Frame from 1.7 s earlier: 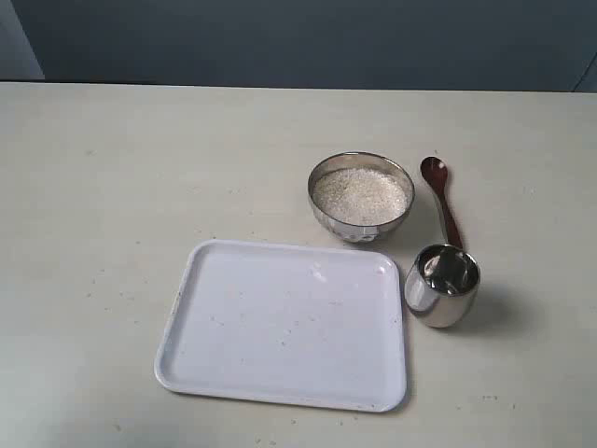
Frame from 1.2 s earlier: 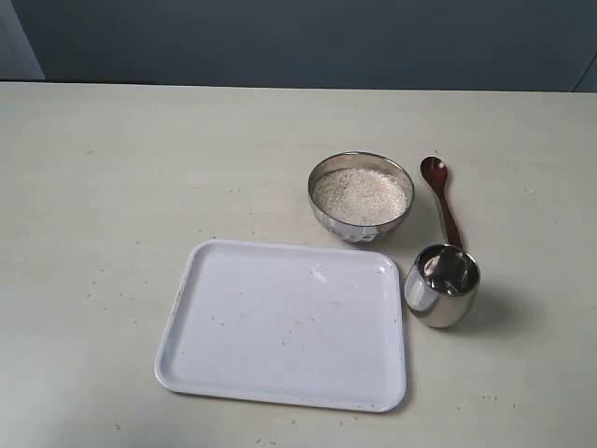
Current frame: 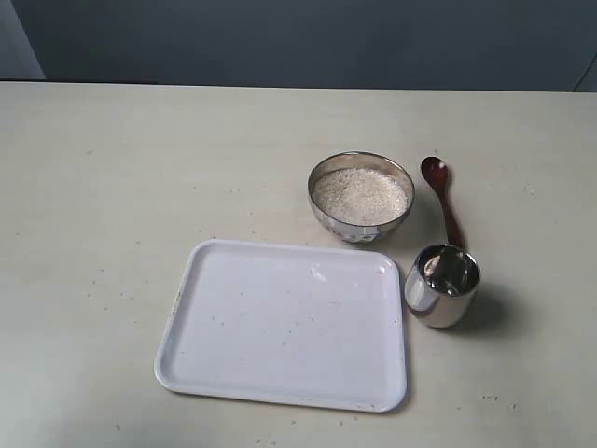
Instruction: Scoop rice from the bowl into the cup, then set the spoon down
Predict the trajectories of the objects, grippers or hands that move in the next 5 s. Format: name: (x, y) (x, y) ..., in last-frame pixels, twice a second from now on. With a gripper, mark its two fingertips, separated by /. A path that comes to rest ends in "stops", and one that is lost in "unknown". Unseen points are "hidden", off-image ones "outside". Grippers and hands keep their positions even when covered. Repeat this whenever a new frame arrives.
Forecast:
dark red wooden spoon: (445, 205) (445, 205) (445, 205) (445, 205) (445, 205) (450, 182) (461, 123) (472, 65) (445, 93) (412, 137) (408, 133)
robot's right gripper: outside (448, 175)/(500, 170) (443, 206)/(481, 205) (427, 220)/(469, 219) (431, 225)/(474, 223) (430, 240)/(473, 239) (446, 241)/(460, 240) (500, 115)/(514, 107) (455, 113)/(460, 98) (464, 146)/(463, 129) (464, 144)/(462, 128)

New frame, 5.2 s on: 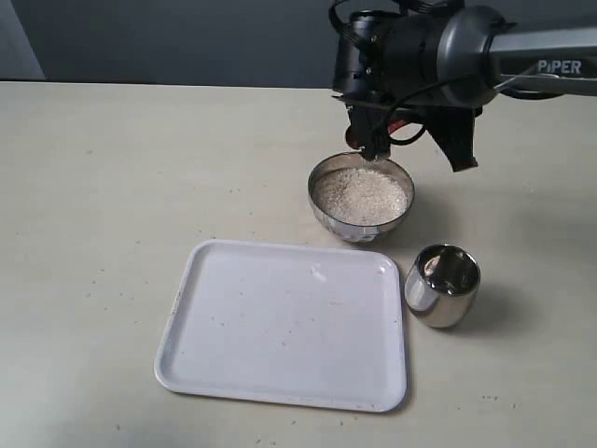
dark red wooden spoon: (409, 124) (411, 144) (407, 160) (393, 175) (391, 189) (381, 198) (387, 198) (379, 199) (383, 191) (389, 187) (396, 186)
robot's right gripper: (473, 115)/(469, 99) (469, 129)/(463, 115) (464, 144)/(457, 130) (446, 154)/(438, 142) (440, 182)/(432, 170) (429, 198)/(423, 186) (440, 205)/(437, 192) (435, 208)/(432, 195) (440, 203)/(438, 190) (441, 209)/(441, 196) (449, 212)/(450, 200)

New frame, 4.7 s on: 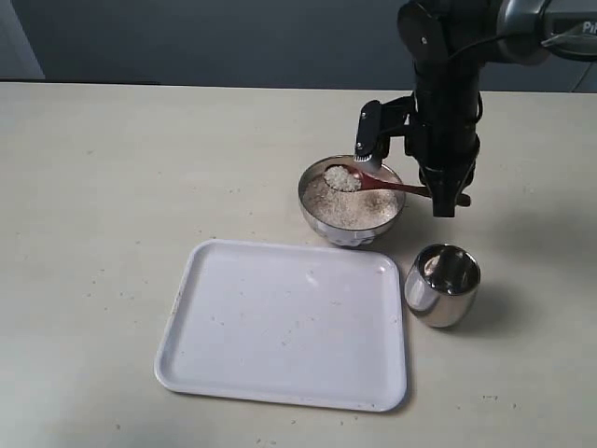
dark red wooden spoon: (393, 187) (398, 185) (404, 184) (421, 196) (446, 218) (472, 239) (516, 270) (521, 270) (521, 263) (524, 264) (528, 262)
robot's right gripper: (446, 210)/(446, 198) (451, 212)/(453, 200) (446, 214)/(449, 203) (469, 237)/(471, 224) (478, 252)/(481, 239) (522, 284)/(526, 268) (595, 348)/outside (587, 315)/(591, 298) (586, 310)/(590, 293) (595, 306)/outside outside

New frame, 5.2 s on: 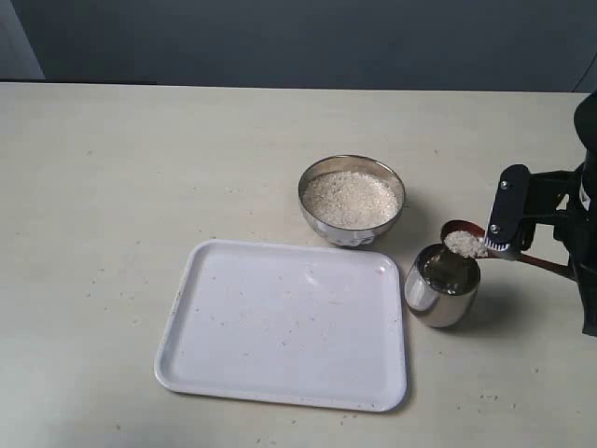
dark red wooden spoon: (530, 260) (529, 254) (529, 249) (529, 245) (530, 242) (532, 234) (531, 231) (528, 236) (526, 245) (530, 250) (533, 254)
robot's right gripper: outside outside outside outside outside outside outside outside (595, 271)/(595, 252) outside outside

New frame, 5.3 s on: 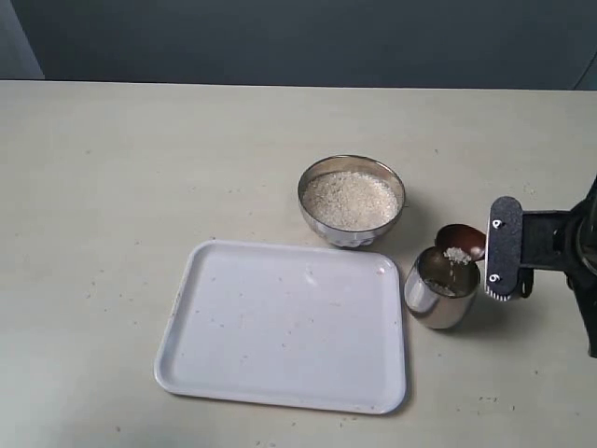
dark red wooden spoon: (534, 258) (532, 244) (533, 248) (534, 253) (536, 252) (537, 250) (485, 256) (419, 264) (358, 285) (299, 315) (282, 315)
robot's right gripper: outside outside (595, 269)/outside (595, 280)/outside (592, 272)/(594, 253) (595, 269)/outside outside (497, 296)/(513, 284) (357, 315)/(372, 309) (324, 379)/(338, 371) (300, 374)/(319, 360)

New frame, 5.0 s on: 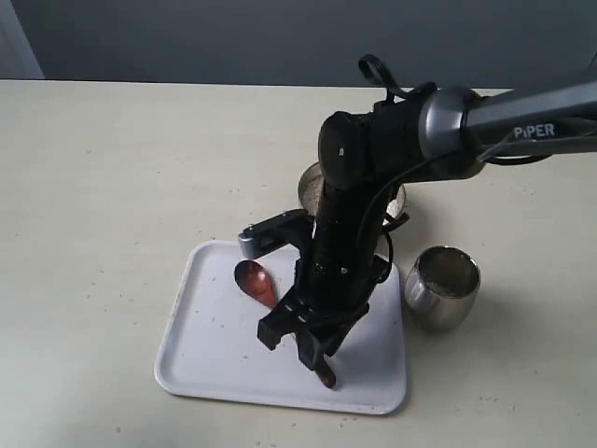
robot's right gripper: (300, 374)/(319, 360) (318, 307)/(318, 307) (509, 167)/(509, 167) (560, 150)/(560, 149) outside outside outside stops

